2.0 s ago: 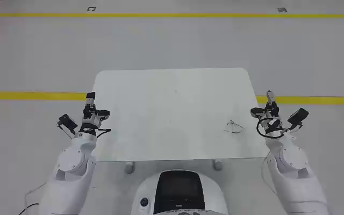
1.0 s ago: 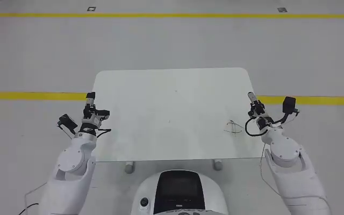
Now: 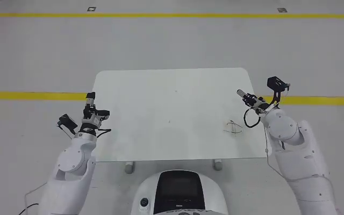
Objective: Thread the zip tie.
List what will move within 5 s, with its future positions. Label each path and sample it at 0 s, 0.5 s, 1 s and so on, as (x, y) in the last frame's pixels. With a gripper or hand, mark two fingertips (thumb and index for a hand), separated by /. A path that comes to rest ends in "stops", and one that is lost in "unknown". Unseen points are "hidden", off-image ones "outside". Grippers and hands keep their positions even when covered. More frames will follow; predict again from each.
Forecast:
robot's right gripper: (236, 90)/(256, 102) (223, 104)/(250, 107) (222, 107)/(249, 110) (219, 120)/(247, 119) (220, 123)/(247, 122) (222, 126)/(249, 124) (221, 126)/(248, 124) (221, 126)/(248, 124) (221, 126)/(248, 124) (229, 126)/(240, 126) (233, 126)/(236, 126)

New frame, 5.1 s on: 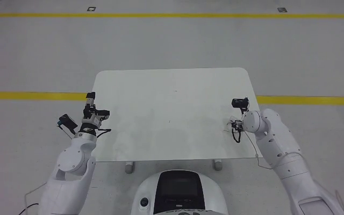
robot's right gripper: (233, 126)/(236, 126) (232, 127)/(236, 127) (232, 127)/(237, 127) (233, 127)/(236, 127) (233, 127)/(236, 127) (234, 127)/(234, 127) (234, 126)/(235, 126) (236, 124)/(236, 124) (236, 126)/(236, 126) (236, 126)/(236, 126) (231, 121)/(231, 121)

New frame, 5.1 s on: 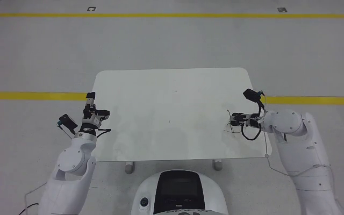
black zip tie: (231, 119) (230, 119) (229, 117) (224, 108) (222, 105) (221, 106) (220, 106) (218, 106) (214, 106) (209, 105) (212, 103)
robot's left gripper: (104, 111)/(92, 93) (104, 111)/(92, 93) (104, 111)/(92, 93) (104, 111)/(92, 93) (106, 109)/(95, 92) (111, 109)/(116, 98) (128, 106)/(151, 113) (137, 106)/(162, 120) (149, 105)/(174, 125) (158, 105)/(180, 129) (181, 101)/(197, 128)
robot's right gripper: (229, 119)/(229, 119) (229, 118)/(229, 118) (228, 118)/(229, 118) (221, 105)/(221, 105) (221, 105)/(221, 105) (221, 104)/(221, 104) (217, 107)/(217, 107) (214, 106)/(214, 106) (208, 107)/(208, 108) (208, 104)/(208, 105) (209, 102)/(209, 102)

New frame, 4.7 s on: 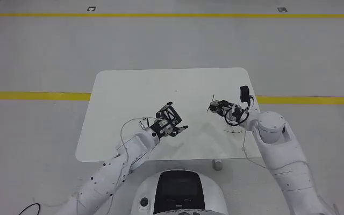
black zip tie: (211, 103) (212, 102) (207, 104) (205, 108) (204, 110) stops
robot's left gripper: (167, 102)/(187, 128) (183, 101)/(198, 128) (187, 99)/(200, 128) (191, 98)/(199, 128) (194, 99)/(199, 128) (198, 100)/(200, 130) (199, 98)/(201, 128) (199, 100)/(201, 127) (202, 111)/(202, 116) stops
robot's right gripper: (210, 103)/(210, 103) (211, 101)/(211, 101) (207, 103)/(207, 104) (203, 107)/(203, 107) (204, 108)/(204, 108) (203, 107)/(203, 108) (202, 108)/(202, 108) (203, 107)/(203, 108) (202, 108)/(202, 108) stops

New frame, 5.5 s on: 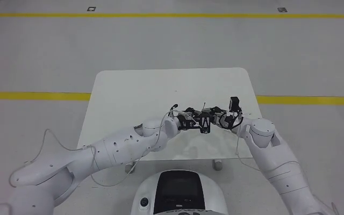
black zip tie: (202, 111) (198, 109) (194, 108) (185, 92) (175, 82) (169, 77) (170, 82) (175, 92) (179, 101) (189, 109) (192, 109)
robot's left gripper: (201, 113)/(201, 113) (199, 111)/(199, 112) (192, 108)/(192, 108) (185, 92)/(185, 92) (172, 82)/(172, 82) (169, 80)/(170, 80) (159, 79)/(159, 79) (159, 84)/(159, 84) (171, 101)/(171, 101) (185, 108)/(185, 108) (187, 107)/(187, 107)
robot's right gripper: (201, 109)/(201, 110) (205, 98)/(203, 119) (208, 95)/(205, 118) (208, 95)/(205, 118) (208, 95)/(205, 118) (208, 95)/(205, 118) (208, 95)/(205, 118) (208, 95)/(205, 118) (208, 95)/(205, 118) (208, 95)/(205, 118) (214, 96)/(208, 119)

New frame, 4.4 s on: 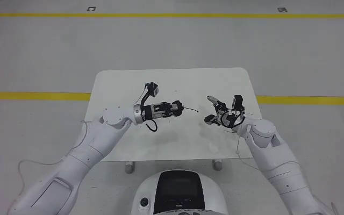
black zip tie: (188, 109) (192, 109) (192, 109) (188, 109) (184, 109) (184, 109) (184, 109) (189, 115) (194, 119) (196, 117) (197, 114)
robot's left gripper: (183, 107)/(183, 107) (187, 107)/(187, 107) (187, 107)/(187, 107) (182, 113)/(182, 112) (179, 108)/(179, 107) (179, 108)/(179, 107) (180, 108)/(179, 108) (183, 118)/(183, 118) (190, 119)/(190, 118) (190, 116)/(190, 115) (191, 113)/(191, 113)
robot's right gripper: (208, 95)/(205, 118) (213, 93)/(207, 117) (212, 102)/(208, 125) (209, 114)/(202, 132) (210, 112)/(202, 130) (211, 117)/(201, 130) (211, 118)/(201, 130) (214, 115)/(201, 128) (213, 113)/(201, 127) (217, 108)/(203, 123) (210, 112)/(203, 119)

